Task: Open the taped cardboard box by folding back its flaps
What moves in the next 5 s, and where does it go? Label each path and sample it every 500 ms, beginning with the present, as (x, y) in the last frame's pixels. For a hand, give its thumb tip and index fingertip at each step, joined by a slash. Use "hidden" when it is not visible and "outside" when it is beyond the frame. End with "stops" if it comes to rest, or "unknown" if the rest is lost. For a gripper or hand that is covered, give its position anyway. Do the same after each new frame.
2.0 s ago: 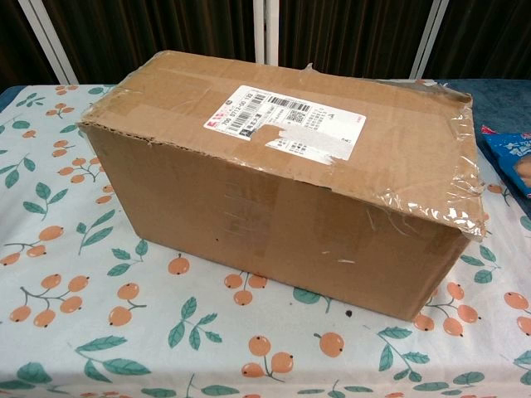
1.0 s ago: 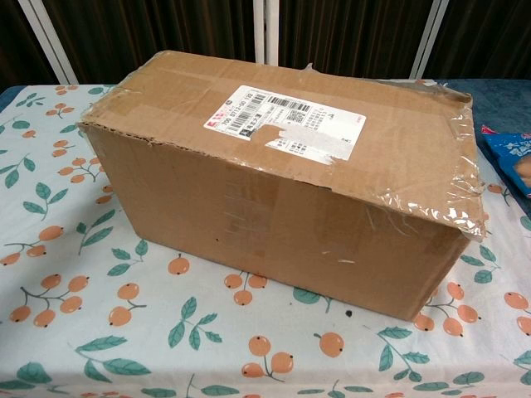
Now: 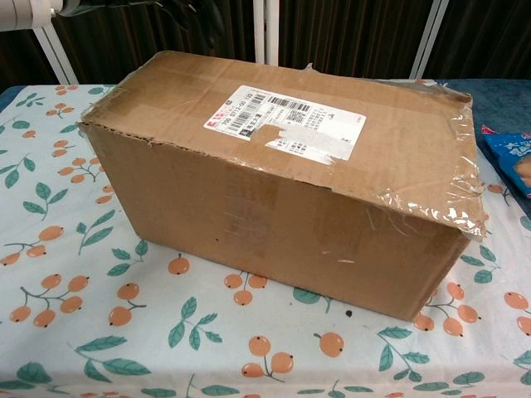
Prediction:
brown cardboard box: (289, 177) (289, 177) (290, 165) (292, 151) (290, 144) (282, 194) (282, 194) (282, 194) (282, 194) (284, 187) (286, 166)
left robot hand: (187, 28)/(212, 46) (201, 48)/(220, 60) (177, 22)/(200, 29) outside outside outside outside outside outside outside outside
right robot hand: outside outside outside outside outside outside outside (404, 167)/(325, 11) (371, 185)/(296, 38) (384, 153)/(323, 35) (398, 58)/(353, 0)

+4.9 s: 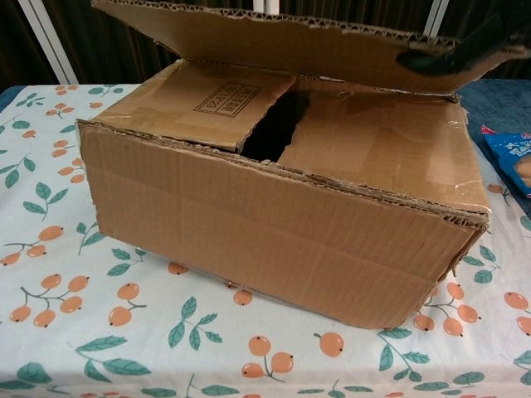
brown cardboard box: (286, 167) (286, 162) (285, 178) (285, 185) (285, 185) (285, 185) (285, 185) (285, 185) (283, 186) (279, 182) (274, 176)
left robot hand: outside outside outside outside (202, 20)/(228, 0) (312, 80)/(331, 37) (337, 138)/(342, 105) (301, 138)/(300, 121) (272, 149)/(278, 120) (254, 115)/(246, 86) (222, 57)/(212, 41)

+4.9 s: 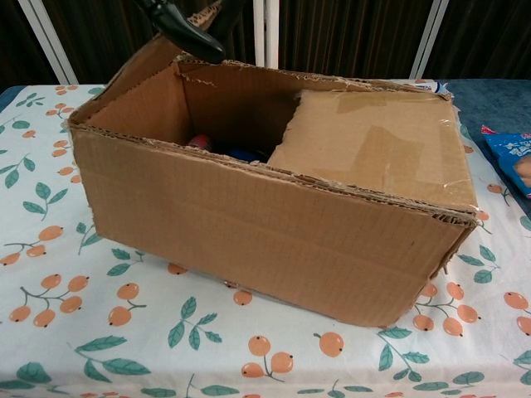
brown cardboard box: (275, 177) (270, 172) (272, 179) (273, 184) (275, 184) (275, 184) (275, 184) (289, 185) (304, 184) (309, 180) (306, 186)
right robot hand: outside outside outside outside outside (293, 24)/(254, 60) (265, 71)/(240, 123) (299, 70)/(287, 123) (320, 50)/(314, 103) outside outside

